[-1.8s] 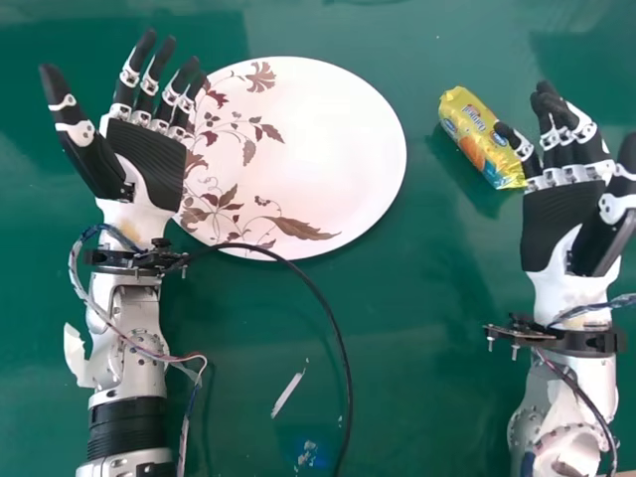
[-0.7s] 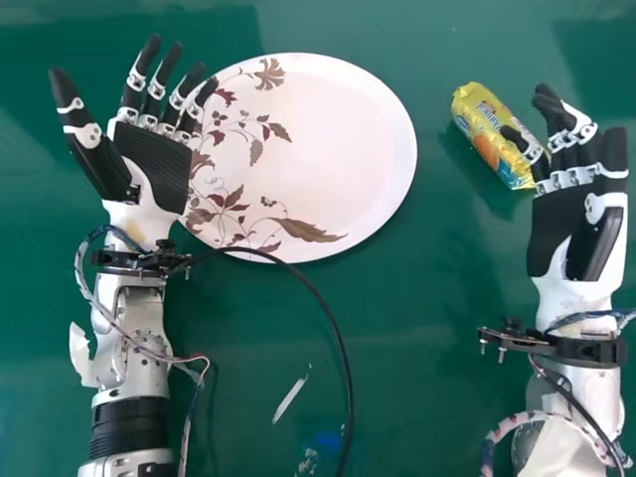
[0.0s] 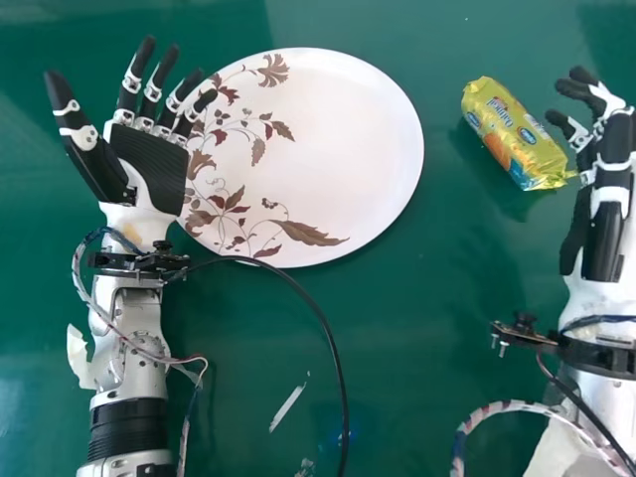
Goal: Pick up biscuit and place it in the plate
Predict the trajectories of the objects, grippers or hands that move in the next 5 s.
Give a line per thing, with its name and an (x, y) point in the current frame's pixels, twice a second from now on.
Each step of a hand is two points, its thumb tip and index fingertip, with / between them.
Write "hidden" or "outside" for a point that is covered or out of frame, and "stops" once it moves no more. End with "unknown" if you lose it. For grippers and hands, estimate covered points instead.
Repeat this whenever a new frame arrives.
yellow biscuit packet: (516, 135) (516, 135) (516, 135) (518, 135) (520, 136) (524, 138) (526, 138) (526, 138) (528, 138) (532, 139) (537, 141)
left robot hand: (51, 75)/(150, 39) (53, 75)/(152, 41) (57, 76)/(154, 43) (58, 75)/(155, 43) (44, 75)/(146, 38) (39, 69)/(141, 26) (40, 64)/(140, 20) (41, 62)/(141, 19) (43, 61)/(140, 19) (50, 58)/(141, 17) (58, 54)/(145, 14)
right robot hand: (619, 116)/(559, 85) (612, 113)/(562, 80) (595, 106)/(554, 76) (548, 100)/(550, 68) (498, 108)/(561, 27) (486, 132)/(566, 28) (485, 141)/(567, 28) (490, 148)/(563, 40) (495, 161)/(558, 64) (502, 169)/(556, 84) (508, 171)/(558, 95)

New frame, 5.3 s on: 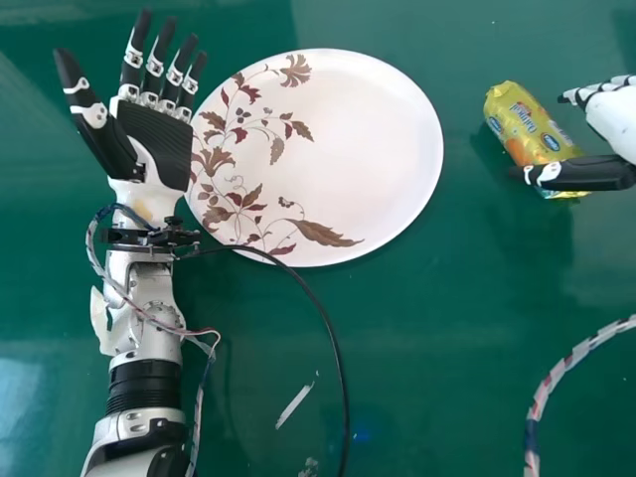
yellow biscuit packet: (540, 141) (543, 142) (542, 140) (541, 136) (538, 135) (534, 136) (532, 137) (527, 138) (518, 127) (507, 105) (496, 81)
left robot hand: (61, 52)/(146, 12) (61, 52)/(144, 11) (62, 52)/(144, 13) (58, 52)/(141, 13) (49, 54)/(135, 14) (23, 63)/(109, 16) (0, 71)/(79, 13) (0, 67)/(82, 7) (0, 63)/(90, 2) (2, 59)/(96, 0) (8, 55)/(102, 0)
right robot hand: (511, 172)/(559, 99) (511, 157)/(569, 78) (506, 157)/(567, 79) (494, 160)/(557, 83) (488, 162)/(549, 91) (492, 156)/(544, 102) (500, 147)/(545, 108) (494, 150)/(539, 110) (482, 144)/(530, 100) (469, 127)/(521, 78) (456, 105)/(513, 50)

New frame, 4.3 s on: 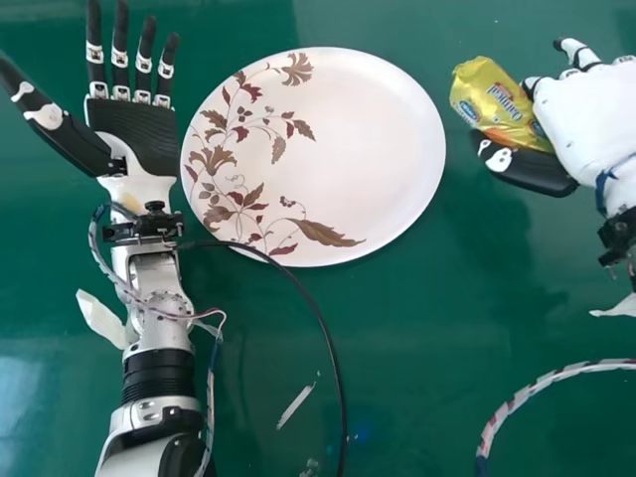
yellow biscuit packet: (512, 115) (500, 91) (489, 66) (477, 42) (439, 45) (395, 49) (358, 82) (327, 124) (313, 163) (308, 184) (308, 189)
left robot hand: (0, 61)/(93, 0) (6, 56)/(100, 0) (11, 52)/(106, 0) (17, 48)/(112, 0) (25, 45)/(117, 0) stops
right robot hand: (474, 136)/(525, 89) (461, 114)/(516, 61) (449, 91)/(507, 33) (436, 69)/(499, 5) (400, 73)/(458, 8) (361, 78)/(408, 16) (332, 113)/(369, 51) (308, 156)/(338, 94) (298, 193)/(321, 134) (294, 213)/(313, 157) (294, 223)/(308, 158)

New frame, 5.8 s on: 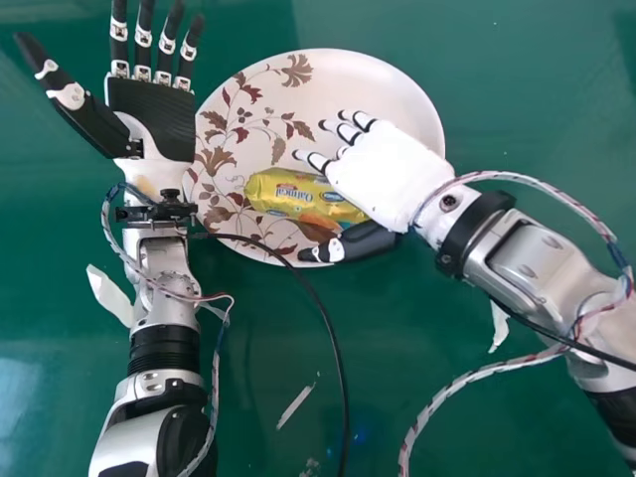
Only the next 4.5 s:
left robot hand: (20, 37)/(120, 0) (23, 36)/(124, 0) (27, 36)/(127, 0) (27, 35)/(127, 0) (28, 34)/(127, 0) (42, 30)/(134, 0) (45, 28)/(136, 0) (31, 31)/(127, 0) (17, 34)/(117, 0) (6, 37)/(109, 0)
right robot hand: (300, 255)/(295, 154) (293, 246)/(292, 133) (293, 236)/(296, 115) (303, 212)/(312, 77) (312, 188)/(328, 38) (339, 135)/(358, 0) (399, 78)/(437, 0) (483, 68)/(508, 0) (568, 58)/(579, 0) (634, 50)/(634, 0)

